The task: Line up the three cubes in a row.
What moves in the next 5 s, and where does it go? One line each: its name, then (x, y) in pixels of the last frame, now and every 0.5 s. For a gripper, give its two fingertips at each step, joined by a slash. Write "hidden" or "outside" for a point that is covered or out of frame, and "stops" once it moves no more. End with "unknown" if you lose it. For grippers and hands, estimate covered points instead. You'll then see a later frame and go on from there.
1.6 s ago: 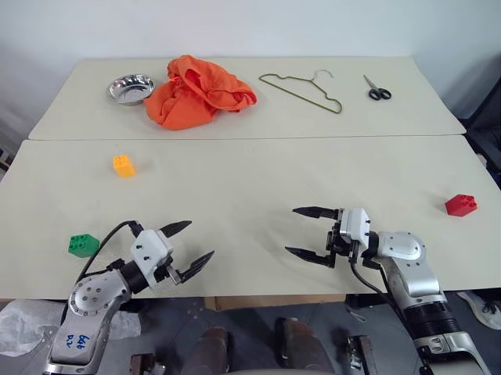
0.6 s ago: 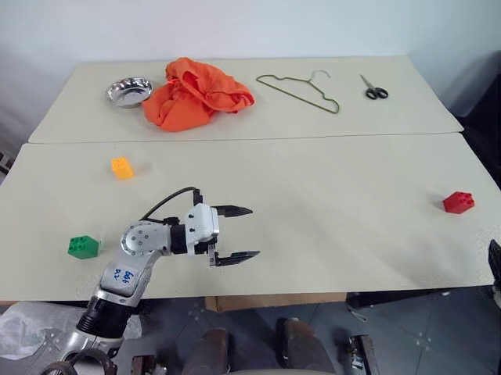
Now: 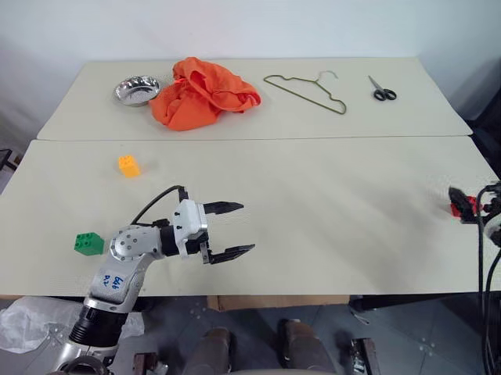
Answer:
red toy block: (466, 207) (447, 196) (429, 186) (335, 198) (283, 216) stops
green toy block: (89, 244) (86, 246) (82, 249) (83, 247) (84, 246) (80, 250) (82, 248) (86, 244) (87, 242) (129, 230) (222, 214)
yellow toy block: (129, 166) (125, 167) (121, 168) (122, 168) (123, 167) (119, 169) (122, 168) stops
left gripper: (244, 206)/(255, 245) (242, 206)/(253, 245) (241, 206)/(252, 246) (219, 203)/(234, 241) (197, 201)/(218, 235) (136, 216)/(170, 237) (47, 273)/(95, 269) (31, 294)/(75, 278) (58, 246)/(91, 238) (119, 228)/(137, 230) (221, 204)/(225, 222)
right gripper: (485, 184)/(449, 187) (461, 181)/(432, 186) (437, 177)/(414, 185) (338, 188)/(327, 204) (280, 203)/(280, 227) (276, 201)/(279, 234) (278, 203)/(282, 246) (271, 215)/(278, 262) (268, 220)/(276, 268) (290, 216)/(292, 262) (341, 209)/(330, 248)

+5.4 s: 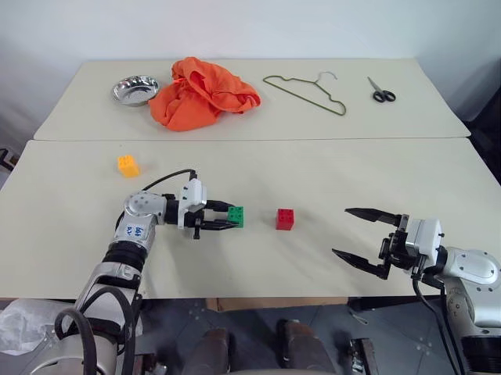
yellow toy block: (128, 166) (117, 170) (130, 165) (130, 165) (125, 163) (128, 164) (145, 175) (167, 212) (191, 217) (198, 221) (194, 223)
left gripper: (235, 206)/(239, 223) (191, 189)/(200, 223) (32, 249)/(70, 239) (76, 177)/(116, 173) (99, 156)/(136, 153) (113, 154)/(134, 152) (135, 163)/(151, 164) (165, 198)/(176, 209) (194, 205)/(198, 221) (202, 208)/(204, 225) (198, 209)/(201, 237)
right gripper: (344, 210)/(332, 249) (322, 199)/(311, 239) (288, 182)/(279, 226) (282, 188)/(276, 234) (279, 194)/(274, 240) (281, 196)/(274, 241) (281, 195)/(274, 241) (282, 197)/(276, 242) (289, 198)/(282, 242) (294, 201)/(287, 245) (297, 202)/(289, 245)

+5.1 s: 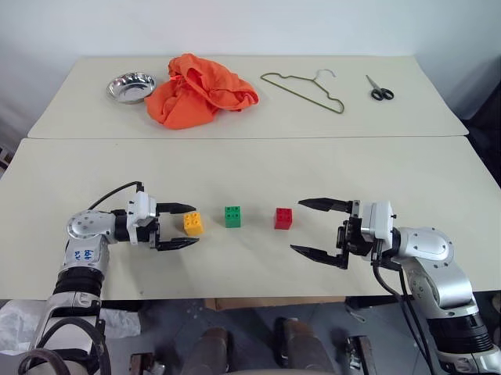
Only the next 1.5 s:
yellow toy block: (193, 223) (195, 216) stops
left gripper: (196, 209)/(200, 239) (193, 206)/(199, 227) (196, 203)/(201, 222) (186, 201)/(189, 228)
right gripper: (297, 202)/(290, 245) (300, 203)/(292, 247) (306, 205)/(299, 248) (310, 203)/(304, 245)

